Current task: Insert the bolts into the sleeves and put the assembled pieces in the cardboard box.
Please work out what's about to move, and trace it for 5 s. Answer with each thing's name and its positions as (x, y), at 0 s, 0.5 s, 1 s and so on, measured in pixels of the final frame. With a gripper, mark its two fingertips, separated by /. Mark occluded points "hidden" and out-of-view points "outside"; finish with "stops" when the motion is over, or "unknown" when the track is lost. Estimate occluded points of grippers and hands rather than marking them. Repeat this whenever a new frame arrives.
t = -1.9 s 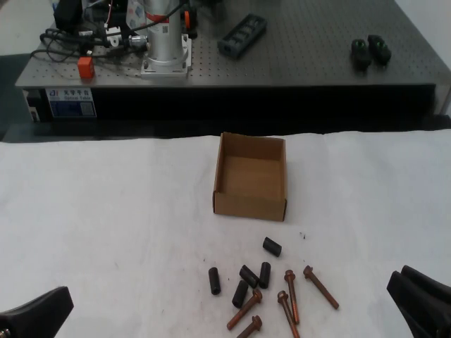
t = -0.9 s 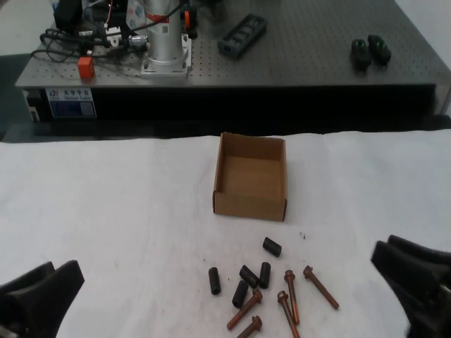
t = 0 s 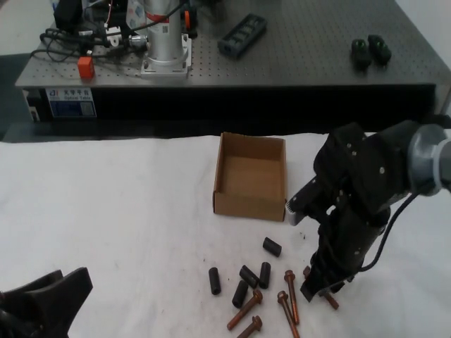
copper bolt: (321, 287) (321, 287) (340, 285) (375, 294) (393, 303) (392, 304) (352, 226) (305, 155) (292, 139) (287, 158) (271, 191)
black sleeve: (214, 281) (214, 281) (214, 281) (214, 281) (214, 281) (218, 282) (248, 248) (275, 216) (284, 204) (281, 194) (272, 180)
left gripper: (61, 277)/(89, 277) (89, 296)/(114, 298) (163, 272)/(182, 273) (193, 276)/(213, 277) (199, 288)/(219, 289) (210, 292)/(226, 293) (243, 252)/(252, 259) (271, 216)/(281, 230) (280, 204)/(292, 221) (277, 193)/(289, 209) (271, 180)/(281, 192)
right gripper: (317, 292)/(337, 285) (315, 296)/(331, 287) (335, 292)/(347, 283) (366, 294)/(378, 285) (382, 300)/(395, 289) (381, 301)/(394, 290) (342, 224)/(351, 214) (296, 155)/(302, 144) (283, 139)/(289, 127) (283, 149)/(289, 137) (292, 163)/(297, 152)

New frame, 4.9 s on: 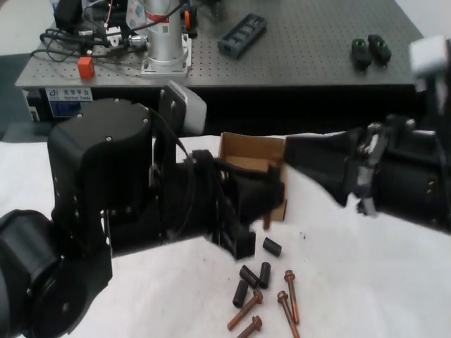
copper bolt: (271, 192) (270, 188) (268, 183) (269, 184) (270, 188) stops
copper bolt: (292, 296) (292, 296) (292, 296) (292, 296) (292, 296) (294, 296) (301, 294) (312, 293) (351, 292) (365, 261) (350, 211)
black sleeve: (240, 294) (240, 294) (240, 294) (240, 294) (240, 294) (240, 294) (240, 294) (240, 294) (240, 294) (253, 277) (273, 249)
left gripper: (272, 180)/(282, 193) (268, 180)/(278, 189) (264, 180)/(274, 184) (249, 163)/(262, 165) (226, 135)/(245, 136) (196, 181)/(213, 177) (188, 230)/(206, 225) (204, 279)/(225, 277) (225, 296)/(244, 301) (246, 277)/(260, 285) (267, 248)/(279, 258)
right gripper: (285, 155)/(290, 143) (320, 197)/(325, 186) (355, 239)/(359, 229) (342, 263)/(350, 256) (297, 275)/(313, 273) (288, 292)/(304, 289) (294, 294)/(308, 289) (305, 292)/(318, 288) (344, 286)/(356, 280) (358, 252)/(369, 243) (344, 201)/(354, 190)

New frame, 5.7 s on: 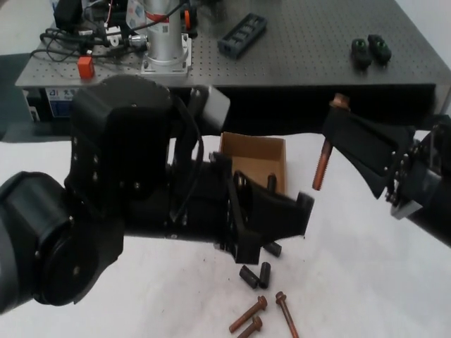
copper bolt: (329, 142) (325, 150) (321, 158) (312, 160) (281, 137) (269, 150) (269, 177) (255, 179) (243, 181) (237, 182) hidden
copper bolt: (288, 318) (288, 318) (288, 318) (288, 318) (288, 318) (288, 318) (288, 318) (288, 318) (288, 318) (316, 314) (390, 296)
black sleeve: (302, 210) (305, 208) (308, 206) (305, 193) (281, 136) (270, 142) (268, 169) (255, 173) (242, 176) (236, 177) hidden
left gripper: (298, 207)/(306, 220) (300, 205)/(308, 218) (303, 203)/(311, 216) (300, 190)/(309, 203) (277, 135)/(287, 145) (265, 143)/(276, 148) (262, 164)/(275, 167) (246, 145)/(264, 147) (215, 138)/(238, 141) (211, 189)/(231, 192) (250, 248)/(269, 255)
right gripper: (325, 129)/(333, 116) (321, 137)/(329, 124) (317, 146)/(325, 133) (320, 152)/(328, 138) (348, 145)/(357, 133) (354, 209)/(361, 199) (347, 264)/(354, 256) (318, 291)/(335, 290) (291, 316)/(308, 314) (309, 318)/(323, 312) (379, 289)/(393, 282)

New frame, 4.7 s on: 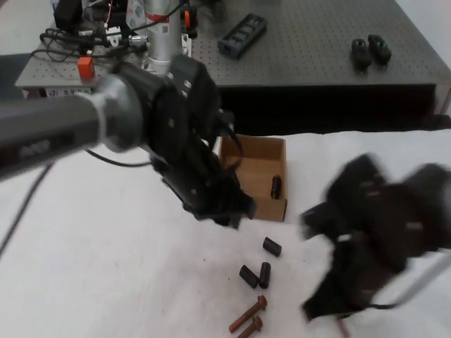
copper bolt: (335, 311) (399, 300) (410, 306) (398, 293) (372, 250) (346, 172) (323, 129) (305, 141) (284, 149) (254, 142) (255, 170)
black sleeve: (265, 275) (265, 275) (265, 275) (268, 268) (280, 246) (305, 212) (315, 183) (302, 159) (285, 139) (254, 136) (256, 163)
left gripper: (220, 222)/(236, 225) (255, 261)/(274, 266) (259, 281)/(279, 285) (261, 274)/(277, 279) (275, 250)/(287, 255) (301, 213)/(313, 223) (311, 181)/(324, 194) (299, 157)/(311, 167) (282, 138)/(295, 146) (248, 140)/(259, 143) (248, 163)/(261, 165)
right gripper: (328, 312)/(341, 306) (388, 292)/(401, 284) (399, 296)/(412, 288) (388, 284)/(400, 276) (362, 243)/(372, 234) (337, 165)/(345, 153) (325, 121)/(332, 107) (333, 128)/(339, 113) (346, 150)/(352, 135) (381, 234)/(384, 223) (377, 250)/(381, 238)

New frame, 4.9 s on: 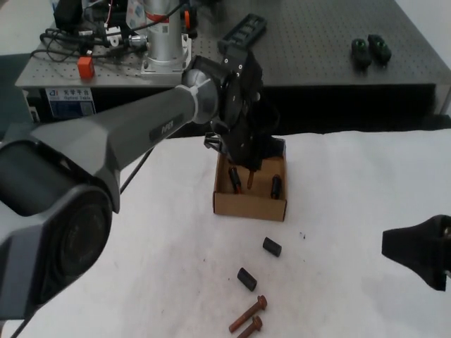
copper bolt: (254, 167) (259, 182) (260, 184) hidden hidden hidden hidden hidden hidden hidden hidden
copper bolt: (249, 314) (249, 314) (249, 314) (249, 314) (249, 314) (249, 314) (249, 314) (249, 314) (248, 313) (247, 308) (246, 304)
black sleeve: (255, 160) (260, 177) (261, 180) hidden hidden hidden hidden hidden hidden hidden hidden
black sleeve: (272, 246) (272, 246) (272, 246) (272, 246) (271, 249) (271, 248) (322, 262) (373, 277) (414, 288) (413, 287) (408, 281)
left gripper: (249, 164)/(260, 165) (246, 161)/(264, 163) (193, 99)/(214, 101) (163, 139)/(182, 135) (155, 151)/(175, 147) (155, 156)/(175, 151) (187, 211)/(204, 211) (219, 266)/(234, 272) (244, 309)/(257, 319) (244, 305)/(253, 313) (242, 301)/(252, 309)
right gripper: (383, 246)/(386, 235) (356, 263)/(361, 252) (277, 246)/(297, 238) (267, 256)/(280, 246) (268, 257)/(280, 246) (269, 256)/(280, 246) (318, 271)/(329, 261) (366, 285)/(379, 275) (405, 297)/(419, 287) (403, 296)/(418, 286) (397, 292)/(412, 280)

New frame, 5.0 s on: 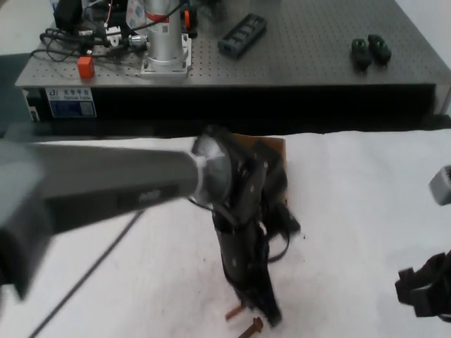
copper bolt: hidden (236, 182) (236, 182) (236, 182) (236, 182) (236, 182) (236, 182) (236, 182) (232, 182) (226, 182) (227, 182)
copper bolt: (246, 304) (285, 137) (285, 122) (285, 109) (290, 110) (290, 113) (307, 115) (273, 143) (250, 168) (236, 188) (237, 188)
black sleeve: hidden (235, 177) (235, 177) (235, 177) (235, 177) (235, 177) (235, 177) (235, 177) (231, 177) (225, 177) (226, 177)
black sleeve: (408, 281) (345, 276) (314, 223) (288, 179) (289, 171) (290, 160) (308, 113) (272, 135) (249, 162) (235, 184) (236, 184)
left gripper: (242, 301)/(252, 309) (285, 111)/(295, 122) (284, 94)/(293, 103) (284, 81)/(293, 89) (288, 82)/(297, 90) (290, 84)/(300, 94) (262, 124)/(273, 134) (213, 162)/(230, 175) (195, 183)/(213, 199) (194, 189)/(209, 208) (183, 190)/(196, 206)
right gripper: (397, 292)/(412, 280) (336, 289)/(347, 275) (304, 236)/(313, 221) (278, 193)/(286, 177) (278, 184)/(286, 169) (278, 173)/(287, 158) (299, 120)/(310, 110) (266, 141)/(278, 135) (254, 154)/(268, 150) (256, 155)/(274, 149) (252, 256)/(270, 246)

